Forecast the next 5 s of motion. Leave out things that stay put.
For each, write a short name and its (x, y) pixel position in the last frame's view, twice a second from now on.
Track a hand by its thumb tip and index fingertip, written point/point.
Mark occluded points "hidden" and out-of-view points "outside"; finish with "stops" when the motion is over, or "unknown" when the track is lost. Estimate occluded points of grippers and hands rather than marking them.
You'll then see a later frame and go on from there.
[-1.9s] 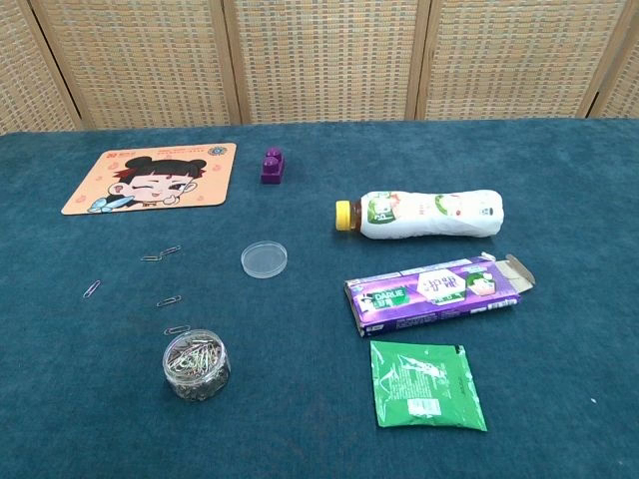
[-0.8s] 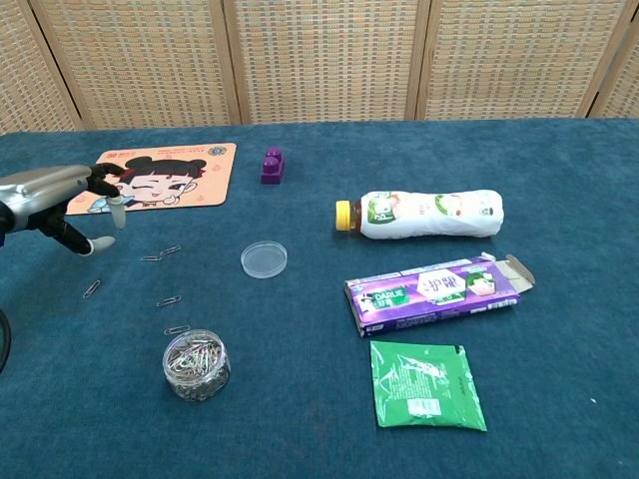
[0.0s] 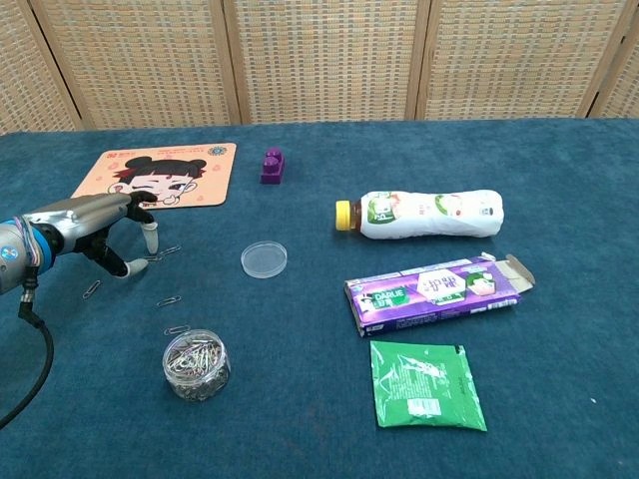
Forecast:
silver paper clip: (151, 258) (151, 258) (149, 259) (144, 256) (143, 236) (149, 255) (157, 307) (173, 336) (188, 352) stops
left robot hand: (147, 262)/(153, 252) (153, 263)/(158, 256) (152, 263)/(154, 259) (147, 260)/(149, 256) (146, 240)/(147, 236) (151, 260)/(154, 257) (160, 312)/(163, 309) (177, 341)/(180, 339) (181, 370)/(229, 309) (122, 301)/(154, 256) (89, 286)/(104, 259)

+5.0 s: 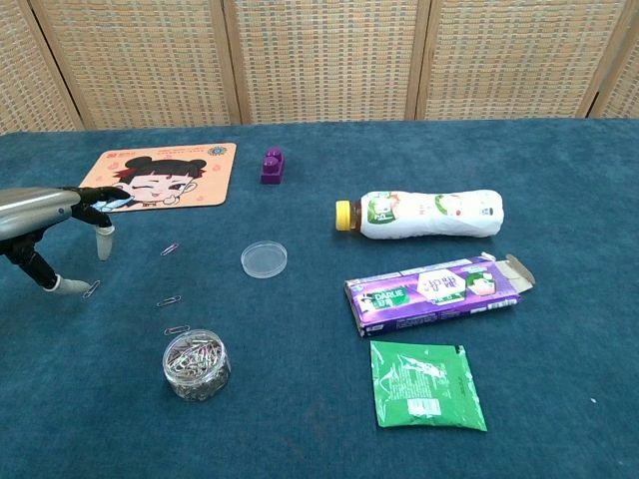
silver paper clip: (92, 288) (92, 288) (98, 289) (108, 289) (110, 289) (109, 290) (108, 291) (110, 286) (139, 287) (174, 327) (177, 342)
left robot hand: (89, 286)/(104, 259) (73, 286)/(85, 261) (93, 291)/(103, 267) (118, 287)/(128, 263) (103, 287)/(112, 265) (105, 294)/(111, 279) (108, 294)/(109, 286) (114, 289)/(112, 284) (143, 290)/(142, 285) (177, 329)/(176, 324) (180, 345)/(180, 339)

